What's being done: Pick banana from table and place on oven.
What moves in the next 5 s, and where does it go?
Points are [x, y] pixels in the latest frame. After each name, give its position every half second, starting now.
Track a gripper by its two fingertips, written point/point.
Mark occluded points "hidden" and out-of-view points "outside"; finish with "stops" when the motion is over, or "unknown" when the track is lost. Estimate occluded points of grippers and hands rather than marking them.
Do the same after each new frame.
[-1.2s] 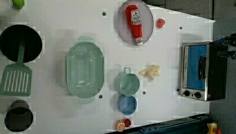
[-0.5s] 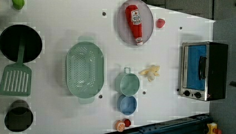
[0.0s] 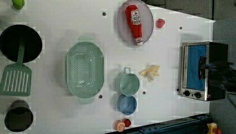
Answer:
peeled toy banana: [150, 73] [150, 73] [150, 73] [150, 73] [152, 72] [159, 68] [184, 65] [217, 64] [227, 64] [229, 66] [230, 72]
black two-finger gripper: [202, 66]/[210, 84] [167, 68]/[176, 80] [156, 67]/[166, 78] [149, 70]/[158, 79] [146, 72]/[154, 78] [153, 69]/[160, 74] [178, 65]/[186, 72] [213, 63]/[220, 71] [224, 63]/[231, 70] [225, 65]/[232, 72] [225, 71]/[233, 77]

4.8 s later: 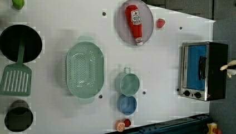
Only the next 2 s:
peeled toy banana: [232, 68] [226, 75] [221, 74] stops
black two-finger gripper: [227, 67]/[235, 73] [224, 74]/[230, 79] [227, 65]/[232, 76] [229, 63]/[235, 75] outside

